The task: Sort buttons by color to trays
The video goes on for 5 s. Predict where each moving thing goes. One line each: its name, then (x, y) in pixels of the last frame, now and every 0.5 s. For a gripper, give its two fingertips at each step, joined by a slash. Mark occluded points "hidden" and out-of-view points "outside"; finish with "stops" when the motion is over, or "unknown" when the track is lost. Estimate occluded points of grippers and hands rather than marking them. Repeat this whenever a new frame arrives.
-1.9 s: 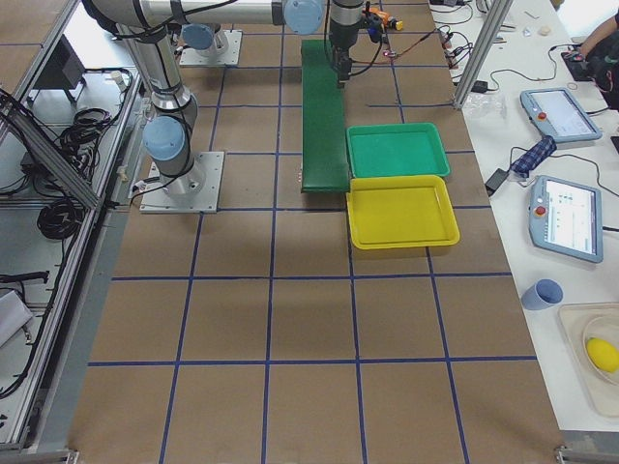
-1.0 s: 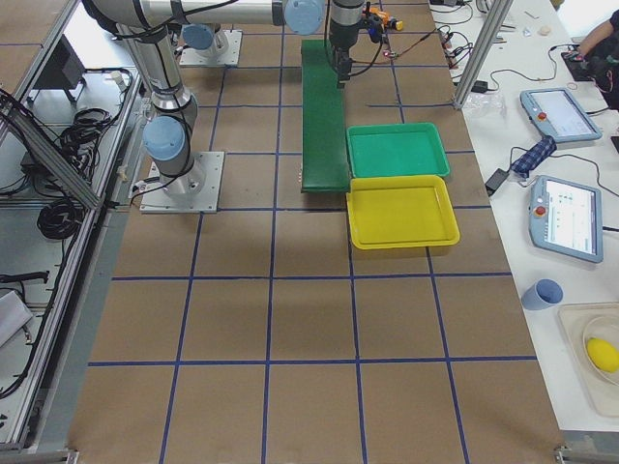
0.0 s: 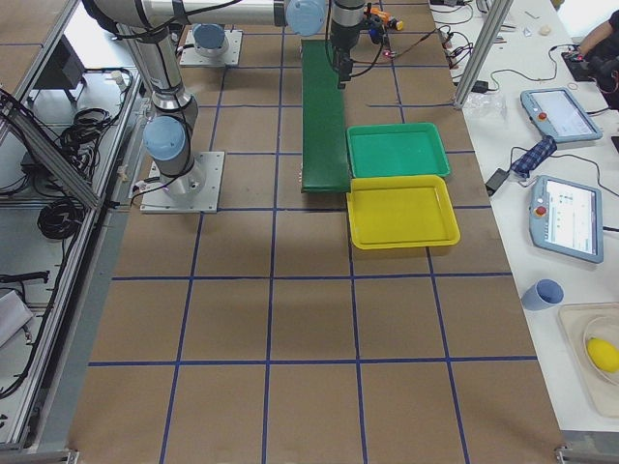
orange cylinder with white print: (381, 15) (381, 15) (381, 15) (379, 12) (377, 8) (375, 5) hidden hidden hidden (323, 35) (324, 43)
robot's left gripper: outside outside/(379, 7) (376, 9)/(377, 17) (374, 15)/(375, 23) (374, 18)/(374, 22) (366, 4)/(364, 7) outside (333, 4)/(326, 6) (329, 22)/(319, 24) (325, 35)/(314, 36) (328, 42)/(317, 44)

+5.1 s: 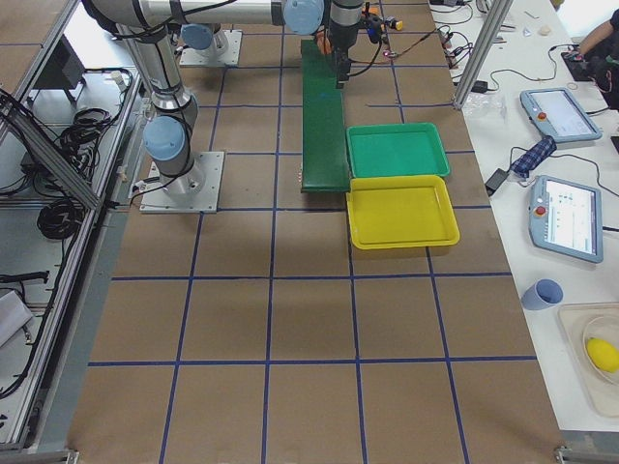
orange cylinder with white print: (324, 44) (324, 48) (323, 52) (324, 56) (324, 59) (324, 62) (324, 65) (323, 68) (323, 70) hidden hidden
plain orange cylinder: (372, 12) (372, 12) (372, 12) hidden hidden hidden hidden hidden (368, 13) (354, 16) (340, 19)
robot's left gripper: (328, 42)/(317, 44) (336, 35)/(317, 40) (342, 18)/(324, 24) outside/(348, 7) outside/(360, 6) (367, 9)/(365, 18) (366, 13)/(365, 22) (365, 16)/(363, 23) (363, 10)/(362, 15) (355, 3)/(350, 6) (337, 17)/(328, 18)
robot's right gripper: (334, 69)/(339, 88) (335, 68)/(340, 88) (335, 66)/(340, 85) (335, 61)/(340, 80) (335, 60)/(340, 80) (336, 60)/(340, 80) (335, 63)/(339, 83) (339, 67)/(345, 88) (334, 85)/(348, 103) (332, 117)/(354, 130) (322, 147)/(348, 154)

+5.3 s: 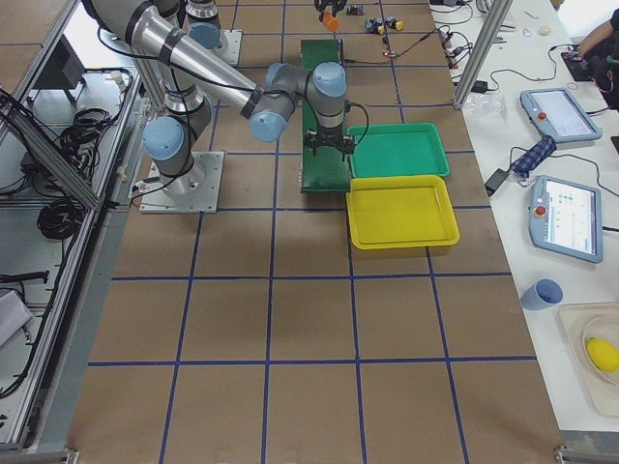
plain orange cylinder: (330, 21) (324, 38) (319, 47) (315, 55) (316, 58) (317, 60) (317, 63) (317, 65) (317, 68) (317, 71) hidden
robot's left gripper: (332, 24)/(322, 24) (329, 40)/(317, 40) (325, 45)/(311, 45) (331, 38)/(310, 40) (342, 6)/(326, 14) outside/(341, 0) outside/(358, 4) outside/(362, 7) (358, 5)/(359, 14) (357, 11)/(357, 17) (355, 9)/(355, 12)

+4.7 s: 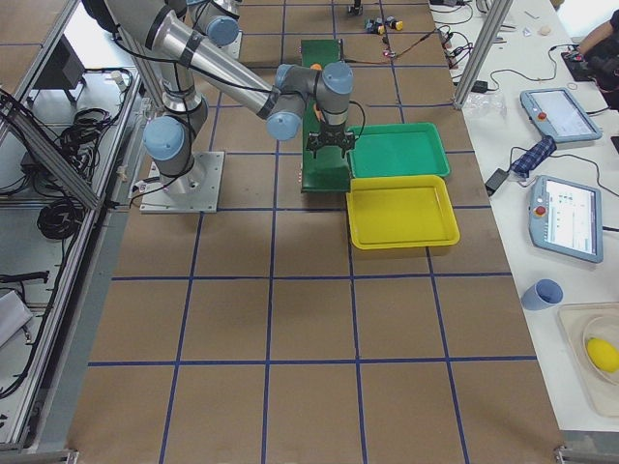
orange cylinder with white print: (319, 111) (320, 115) (320, 118) (320, 122) (320, 126) (320, 130) (321, 136) (323, 142) (325, 148) (325, 153) (325, 157)
plain orange cylinder: (317, 72) hidden hidden hidden hidden hidden hidden hidden (317, 107) stops
green push button: (355, 10) (347, 9) (339, 8) (332, 13) (323, 38) (318, 53) (317, 57) (317, 60) (317, 63) stops
robot's left gripper: (357, 12)/(357, 16) (354, 6)/(353, 8) (351, 4)/(348, 6) (334, 19)/(329, 20) (329, 44)/(322, 46) (323, 51)/(314, 52) (344, 31)/(326, 35) (369, 4)/(355, 12) (371, 14)/(365, 23) (383, 25)/(373, 33) (384, 24)/(376, 33)

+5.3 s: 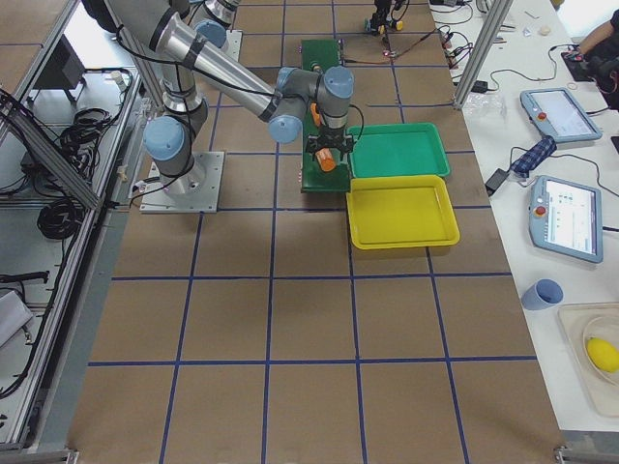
orange cylinder with white print: (325, 160) (325, 162) (325, 166) (325, 170) (325, 175) (326, 180) (329, 199) (332, 226) (326, 225) (321, 224) (317, 223)
plain orange cylinder: (317, 114) (317, 118) (317, 120) (317, 123) (317, 127) (318, 131) (319, 136) (320, 142) (321, 147) (321, 151) (321, 156)
yellow push button: (377, 28) (377, 28) (371, 20) (364, 12) (346, 22) (330, 44) (322, 55) (323, 57) (323, 61) (323, 64) (323, 67)
robot's left gripper: (382, 28)/(375, 36) (380, 31)/(373, 39) (378, 33)/(375, 36) (371, 17)/(367, 19) (341, 29)/(335, 29) (330, 52)/(323, 54) (336, 49)/(319, 53) (361, 17)/(347, 25) (368, 4)/(362, 13) (364, 7)/(365, 17) (373, 9)/(376, 19)

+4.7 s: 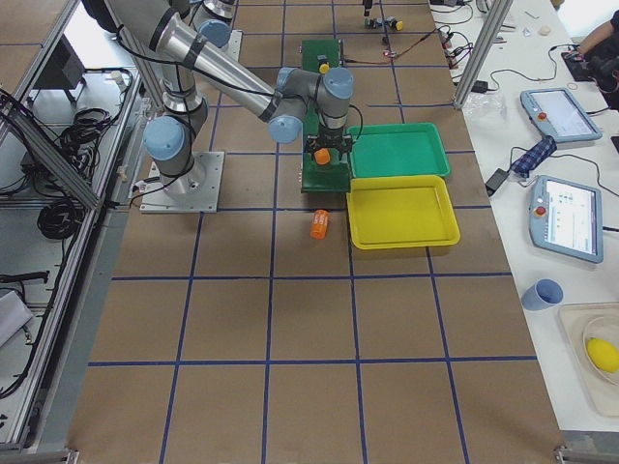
plain orange cylinder: (321, 153) (321, 157) (322, 161) (323, 165) (328, 167) (330, 172) (329, 179) (329, 185) (329, 196) (329, 211) (330, 225)
green push button: hidden hidden hidden (317, 111) (317, 115) (317, 119) (318, 123) (318, 127) (319, 132) (319, 138) (320, 144)
green push button: (373, 23) (373, 23) (373, 23) (372, 22) (369, 15) (358, 18) (342, 28) (326, 37) (319, 45) (319, 51) (318, 58)
robot's left gripper: (365, 8)/(367, 18) (375, 11)/(378, 21) (375, 20)/(378, 28) (375, 25)/(377, 29) (372, 18)/(374, 21) (358, 20)/(363, 24) (329, 33)/(335, 38) (319, 42)/(325, 47) (319, 44)/(326, 50) (318, 44)/(330, 52) (328, 36)/(345, 45)

